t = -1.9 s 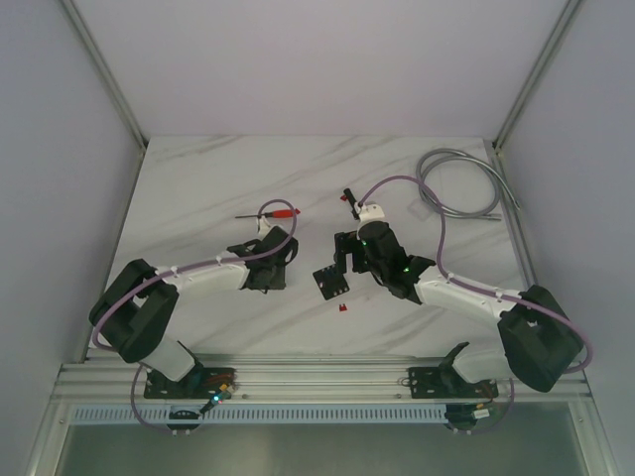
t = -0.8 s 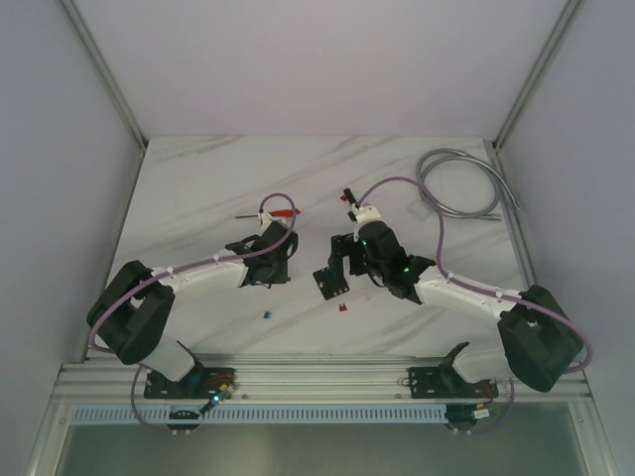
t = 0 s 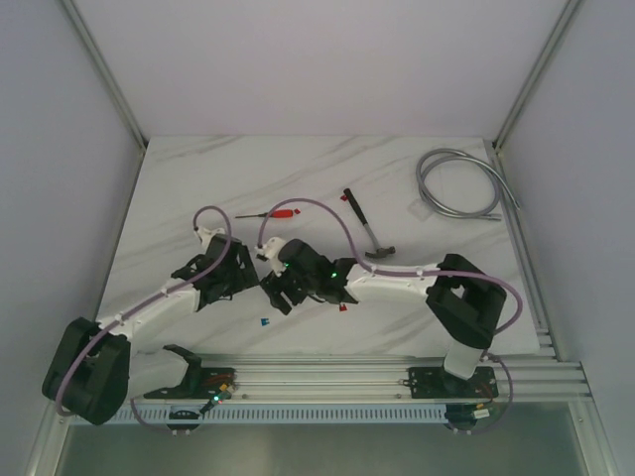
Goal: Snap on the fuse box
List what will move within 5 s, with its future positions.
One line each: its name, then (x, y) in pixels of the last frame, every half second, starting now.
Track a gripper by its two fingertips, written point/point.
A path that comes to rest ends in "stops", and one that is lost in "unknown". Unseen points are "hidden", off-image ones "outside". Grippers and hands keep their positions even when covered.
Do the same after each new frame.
robot's left gripper: (227, 288)/(255, 278) (214, 286)/(240, 269) (216, 286)/(241, 269) (224, 286)/(249, 270) (223, 286)/(249, 270) (224, 286)/(249, 271) (233, 286)/(259, 273) (238, 285)/(265, 273) (228, 276)/(257, 263) (219, 276)/(248, 264) (218, 275)/(247, 262)
robot's right gripper: (273, 303)/(288, 284) (261, 325)/(269, 309) (267, 317)/(270, 310) (296, 300)/(302, 294) (263, 320)/(274, 303) (269, 308)/(274, 301) (298, 297)/(305, 294) (291, 308)/(303, 302) (296, 308)/(310, 294) (300, 308)/(310, 282) (295, 300)/(302, 282)

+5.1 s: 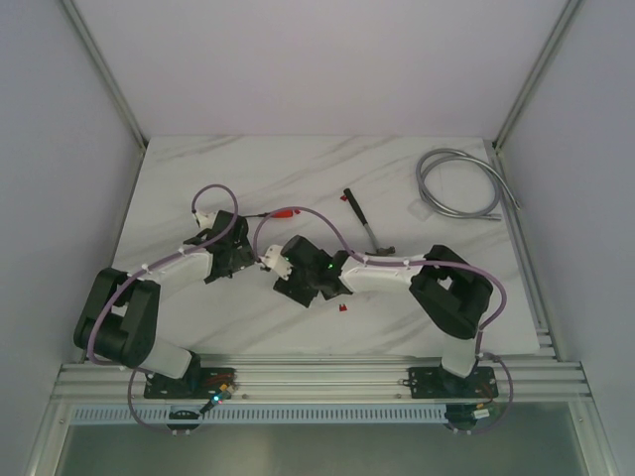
robot's right gripper: (296, 297)/(303, 280) (301, 294)/(311, 278) (305, 297)/(316, 279) (305, 300)/(311, 282) (311, 302)/(315, 287) (308, 292)/(314, 280) (308, 298)/(317, 284) (310, 296)/(320, 287) (307, 298)/(317, 294) (309, 296)/(317, 293) (311, 294)/(318, 291)

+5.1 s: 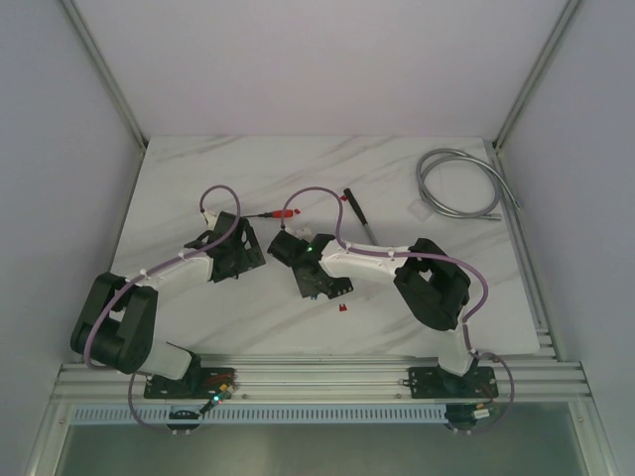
robot's left gripper: (231, 273)/(260, 262) (232, 273)/(261, 262) (232, 273)/(261, 262) (233, 273)/(261, 262) (233, 273)/(262, 262) (234, 273)/(262, 262) (246, 281)/(272, 273) (286, 269)/(296, 270) (307, 271)/(313, 274) (312, 267)/(317, 269) (310, 265)/(315, 266)
robot's right gripper: (311, 294)/(318, 291) (309, 295)/(320, 291) (307, 297)/(318, 295) (309, 297)/(319, 294) (310, 296)/(319, 293) (311, 295)/(317, 293) (317, 284)/(323, 283) (318, 262)/(325, 262) (315, 259)/(321, 259) stops

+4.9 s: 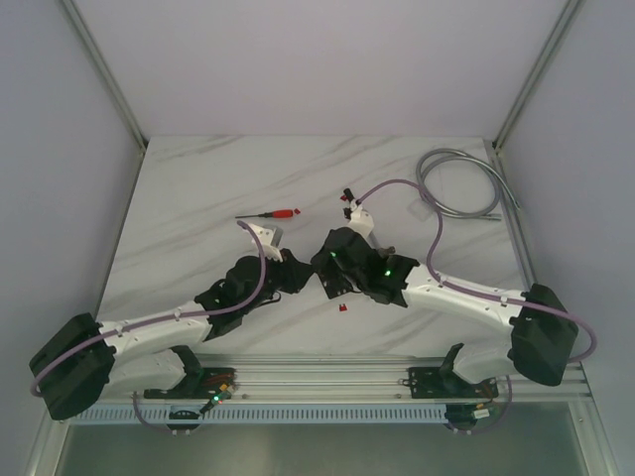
robot's left gripper: (310, 265)/(315, 266) (307, 265)/(316, 267) (301, 262)/(313, 266) (307, 265)/(311, 266) (308, 267)/(308, 267) (312, 269)/(312, 269) (324, 277)/(324, 277) (327, 283)/(327, 283) (329, 286)/(329, 286) (297, 255)/(315, 265) (238, 248)/(271, 245)
robot's right gripper: (313, 260)/(319, 261) (314, 261)/(319, 262) (312, 261)/(318, 262) (308, 262)/(314, 263) (306, 262)/(313, 264) (325, 255)/(337, 251) (328, 276)/(334, 261) (329, 284)/(330, 275) (329, 283)/(329, 282) (332, 271)/(332, 270) (349, 264)/(350, 263)

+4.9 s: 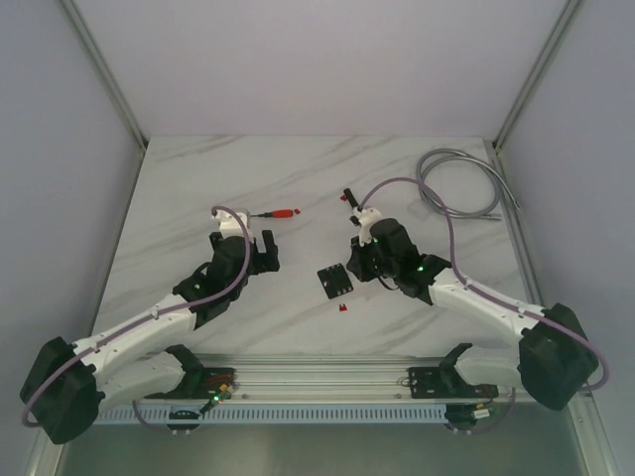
robot's left gripper: (242, 247)/(275, 246) (230, 251)/(262, 246) stops

